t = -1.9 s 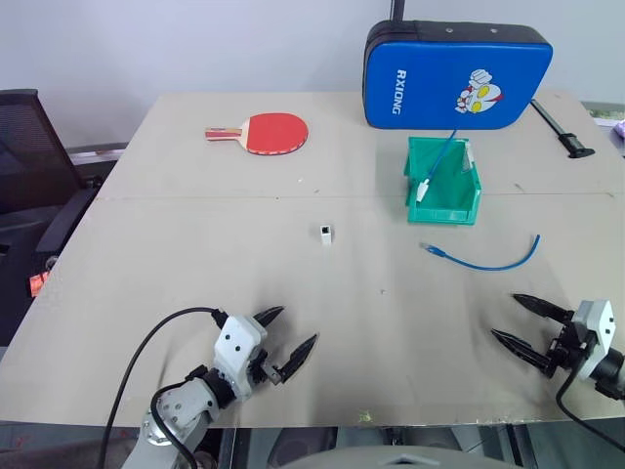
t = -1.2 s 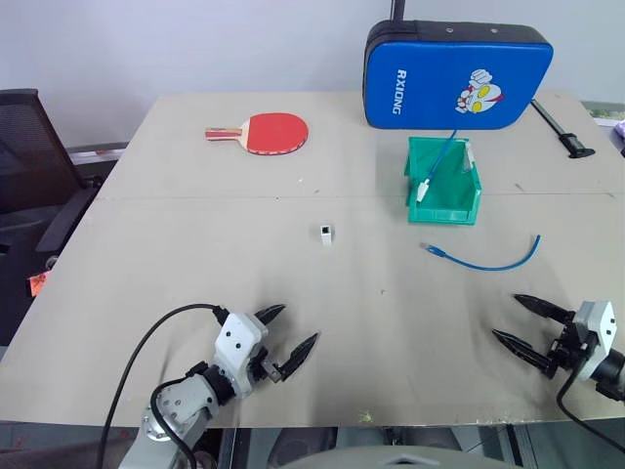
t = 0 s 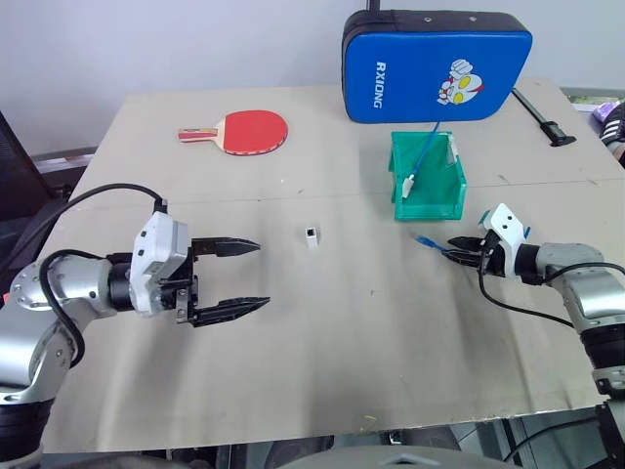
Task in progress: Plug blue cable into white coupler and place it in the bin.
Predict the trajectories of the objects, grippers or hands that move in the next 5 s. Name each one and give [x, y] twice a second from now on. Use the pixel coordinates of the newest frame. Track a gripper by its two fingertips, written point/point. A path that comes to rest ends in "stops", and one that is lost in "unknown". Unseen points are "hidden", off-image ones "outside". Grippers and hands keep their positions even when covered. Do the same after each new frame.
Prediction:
blue ethernet cable: [478, 257] [462, 291] [450, 303] [448, 301] [452, 301] [455, 302] [455, 292] [452, 267] [449, 241] [466, 251] [488, 251]
white coupler: [311, 236] [311, 236] [311, 236] [314, 236] [320, 234] stops
left gripper: [261, 247]/[270, 299] [268, 256]/[277, 309] [273, 267]/[280, 322] [300, 278]/[306, 330] [365, 280]/[374, 327] [385, 284]/[391, 318] [402, 285]/[405, 300] [414, 269]/[416, 278] [427, 252]/[428, 256] [431, 265]/[432, 269] [432, 271]/[433, 275]
right gripper: [440, 252]/[447, 241] [426, 295]/[428, 288] [416, 310]/[416, 304] [429, 326]/[432, 298] [472, 363]/[481, 309] [481, 365]/[498, 312] [477, 347]/[497, 300] [455, 302]/[477, 268] [434, 257]/[457, 236] [427, 253]/[444, 230] [425, 258]/[430, 248]

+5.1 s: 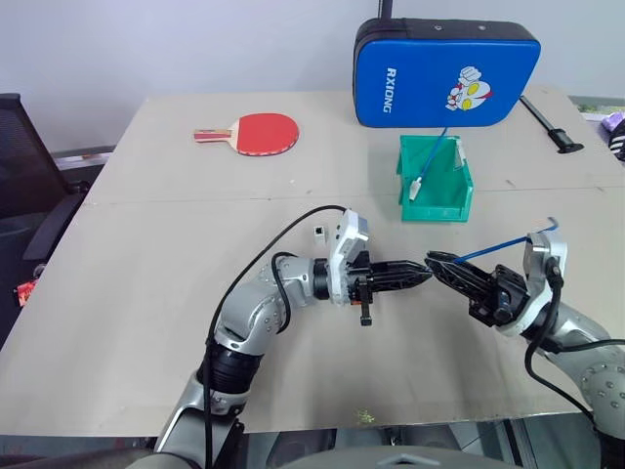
blue ethernet cable: [492, 249] [487, 253] [517, 244] [516, 238] [515, 236] [517, 236] [478, 186] [478, 180] [472, 183] [462, 175] [456, 172]
white coupler: [320, 234] [320, 234] [320, 234] [327, 234] [329, 232] [328, 229] [390, 230] [391, 223] [387, 221] stops
left gripper: [432, 271]/[433, 275] [432, 271]/[436, 281] [339, 256]/[355, 272] [318, 238]/[339, 250] [318, 229]/[339, 237] [323, 226]/[334, 226] [389, 224]/[399, 231] [389, 216]/[400, 224] [386, 213]/[396, 224] stops
right gripper: [425, 260]/[428, 253] [426, 265]/[429, 259] [441, 260]/[445, 252] [437, 257]/[441, 249] [435, 256]/[439, 248] [436, 255]/[440, 246] [394, 214]/[400, 205] [390, 203]/[396, 195] [389, 211]/[394, 203] [384, 208]/[391, 201] [381, 211]/[388, 204]

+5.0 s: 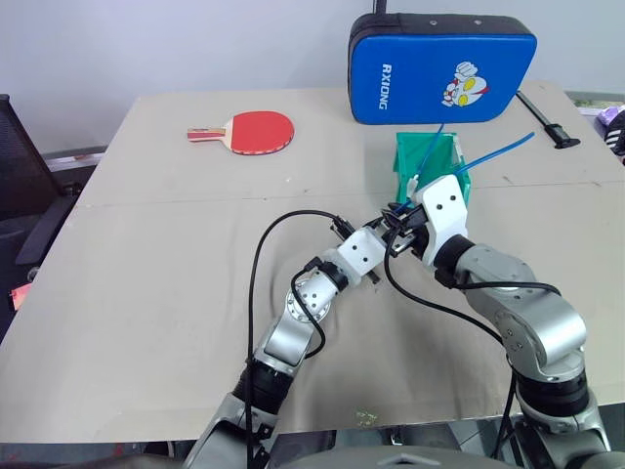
blue ethernet cable: [456, 172] [447, 172] [438, 173] [436, 174] [438, 170] [442, 166] [446, 161] [441, 162] [470, 120] [483, 168] [488, 211]
white coupler: [385, 224] [377, 227] [371, 226] [368, 224] [372, 225] [378, 229] [382, 225] [380, 220] [427, 183] [426, 194] [428, 199]
left gripper: [383, 217]/[394, 227] [376, 220]/[386, 229] [371, 220]/[380, 229] [368, 219]/[377, 228] [372, 219]/[381, 229] [375, 221]/[386, 232] [378, 217]/[389, 229] [365, 205]/[388, 227] [329, 215]/[351, 238] [303, 232]/[327, 249] [278, 261]/[304, 275]
right gripper: [381, 211]/[388, 204] [376, 212]/[383, 206] [371, 213]/[378, 207] [368, 212]/[375, 207] [371, 213]/[377, 209] [373, 215]/[379, 212] [376, 211]/[383, 206] [371, 205]/[378, 200] [422, 169]/[428, 164] [452, 202]/[469, 185] [488, 257]/[513, 230]

